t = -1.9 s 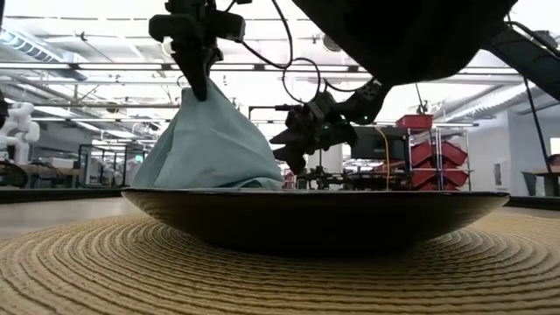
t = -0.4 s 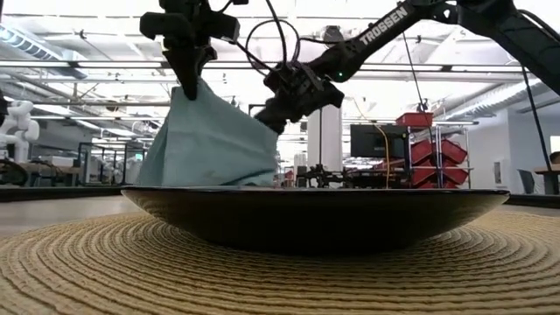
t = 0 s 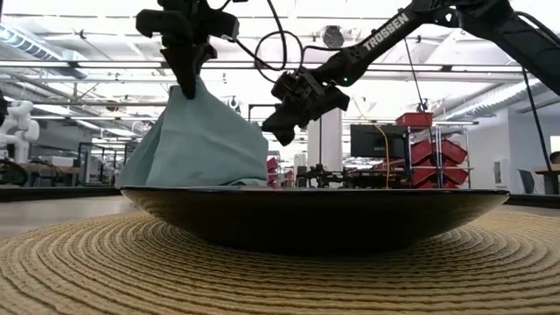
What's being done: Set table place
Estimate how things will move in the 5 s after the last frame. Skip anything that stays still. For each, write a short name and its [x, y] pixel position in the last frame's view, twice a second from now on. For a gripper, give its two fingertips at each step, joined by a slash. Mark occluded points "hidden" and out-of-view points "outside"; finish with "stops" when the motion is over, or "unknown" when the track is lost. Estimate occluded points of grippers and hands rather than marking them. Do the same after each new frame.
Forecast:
light blue cloth napkin: [198, 147] [195, 148] [193, 148] [208, 118] [210, 97] [193, 89] [186, 86] [191, 95] [208, 109] [228, 119] [224, 133]
robot's left gripper: [191, 97]/[191, 97] [192, 95]/[192, 95] [194, 94]/[194, 94] [178, 85]/[178, 85] [174, 32]/[174, 32] [143, 34]/[143, 34] [123, 14]/[123, 14] [137, 23]/[137, 23] [148, 47]/[148, 47] [178, 86]/[178, 86] [183, 95]/[183, 95]
robot's right gripper: [261, 124]/[259, 128] [252, 122]/[248, 134] [247, 135]/[246, 139] [252, 101]/[252, 101] [261, 40]/[261, 40] [251, 31]/[251, 31] [242, 30]/[242, 30] [246, 41]/[246, 41] [259, 41]/[259, 41] [268, 59]/[268, 59] [263, 91]/[263, 91]

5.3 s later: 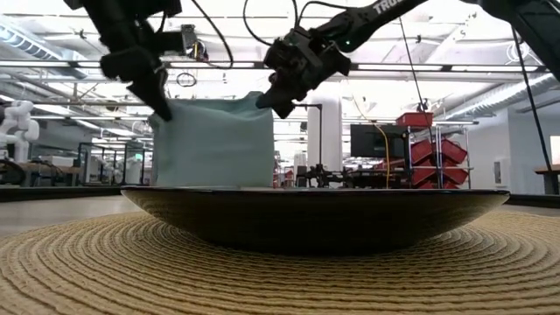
light blue cloth napkin: [213, 147] [214, 156] [204, 155] [210, 168] [215, 181] [219, 189] stops
robot's left gripper: [169, 120]/[169, 120] [165, 133]/[165, 133] [149, 132]/[147, 131] [164, 170]/[140, 163] [168, 179]/[154, 184] [177, 186]/[170, 191] [167, 174]/[157, 174] [167, 174]/[157, 173] [161, 139]/[155, 139] [154, 167]/[149, 183] [153, 174]/[151, 189]
robot's right gripper: [256, 106]/[256, 106] [272, 135]/[272, 135] [279, 143]/[275, 149] [285, 141]/[276, 158] [284, 144]/[278, 157] [291, 146]/[283, 160] [302, 141]/[289, 156] [303, 162]/[292, 175] [320, 173]/[306, 180] [316, 156]/[306, 156] [315, 187]/[306, 184]

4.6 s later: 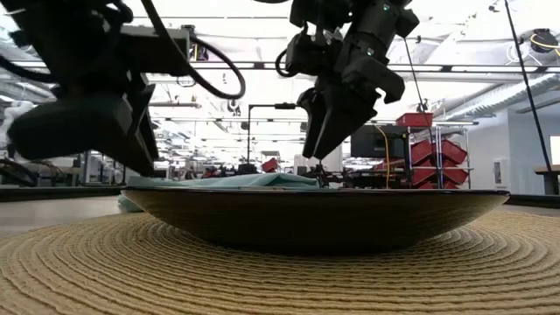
light blue cloth napkin: [219, 191] [219, 192] [220, 192] [220, 192] [227, 184] [226, 173] [227, 172] [229, 172] [229, 171] [226, 169] [216, 163]
black plate: [315, 219] [315, 219] [324, 218] [328, 217] [324, 217] stops
robot's left gripper: [155, 161]/[151, 175] [155, 180]/[153, 196] [165, 183]/[166, 199] [165, 193]/[165, 193] [162, 160]/[162, 160] [169, 160]/[169, 160] [168, 159]/[172, 186] [180, 133]/[191, 155] [186, 135]/[201, 152] [172, 177]/[186, 209] [171, 185]/[171, 188]
robot's right gripper: [316, 159]/[306, 158] [313, 192]/[304, 188] [292, 183]/[287, 178] [292, 191]/[292, 190] [279, 165]/[279, 165] [271, 132]/[271, 132] [270, 127]/[270, 127] stops

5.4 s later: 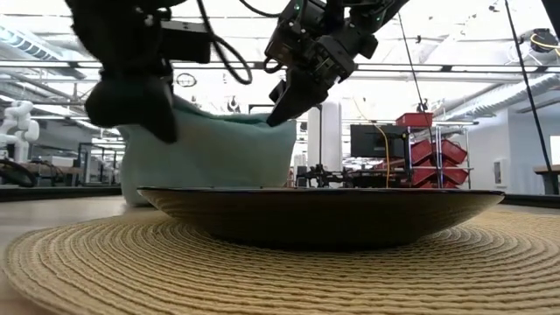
light blue cloth napkin: [207, 156] [206, 164] [205, 172] [197, 177] [195, 181] [197, 181] [194, 184] [196, 184] [198, 184] [198, 186] [190, 189]
robot's left gripper: [173, 142]/[173, 142] [181, 178]/[181, 178] [185, 175]/[185, 175] [178, 180]/[178, 180] [178, 187]/[179, 191] [174, 179]/[179, 192] [164, 170]/[169, 184] [165, 153]/[171, 160] [162, 172]/[163, 178] [159, 193]/[161, 200] [148, 198]/[150, 203]
robot's right gripper: [268, 124]/[268, 124] [266, 119]/[266, 119] [256, 144]/[256, 144] [230, 159]/[230, 159] [233, 160]/[234, 160] [233, 153]/[234, 156] [243, 157]/[248, 161] [250, 148]/[253, 155] [234, 135]/[236, 144] [227, 137]/[229, 145] [217, 167]/[220, 174]

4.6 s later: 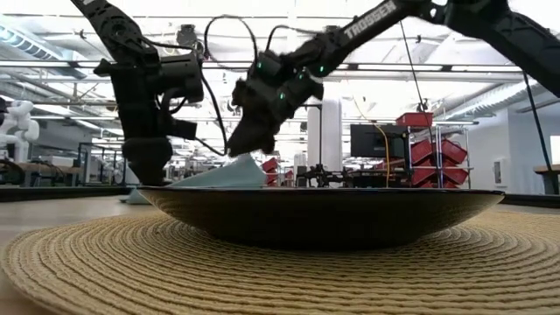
light blue cloth napkin: [198, 186] [188, 190] [185, 187] [185, 187] [185, 187] [185, 187] [186, 186] [190, 138] [224, 107] [254, 75] [213, 70]
robot's left gripper: [156, 194]/[158, 201] [142, 200]/[143, 205] [144, 181]/[145, 188] [125, 158]/[133, 161] [108, 158]/[128, 148] [115, 180]/[138, 169] [154, 178]/[158, 175] [202, 70]/[202, 69] outside outside outside
robot's right gripper: [226, 149]/[228, 157] [219, 167]/[221, 175] [254, 101]/[255, 107] [309, 101]/[308, 109] [310, 91]/[308, 98] [308, 86]/[305, 93] [308, 85]/[304, 92] [314, 100]/[310, 107] [279, 48]/[276, 56] [271, 22]/[266, 36] [271, 47]/[267, 60]

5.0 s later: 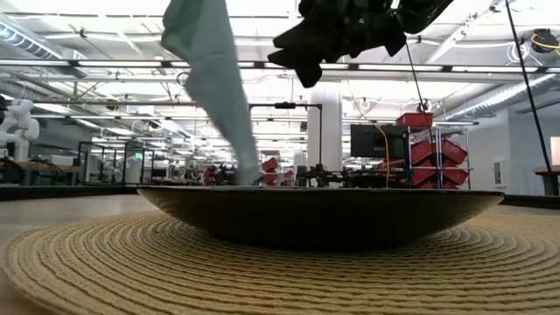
light blue cloth napkin: [213, 70] [242, 85] [243, 110] [235, 138] [232, 166] [243, 186] stops
robot's left gripper: outside outside outside [228, 81]/[228, 81] [217, 98]/[222, 96] [207, 96]/[215, 92] [217, 124]/[225, 120] [236, 119]/[243, 113] [237, 113]/[242, 106] [237, 106]/[240, 99] [231, 104]/[231, 96]
robot's right gripper: [271, 47]/[267, 60] [275, 46]/[270, 58] outside outside outside [355, 59]/[353, 65] [381, 130]/[383, 137] [349, 138]/[355, 147] [341, 153]/[346, 162] [353, 182]/[360, 189] [330, 197]/[337, 202]

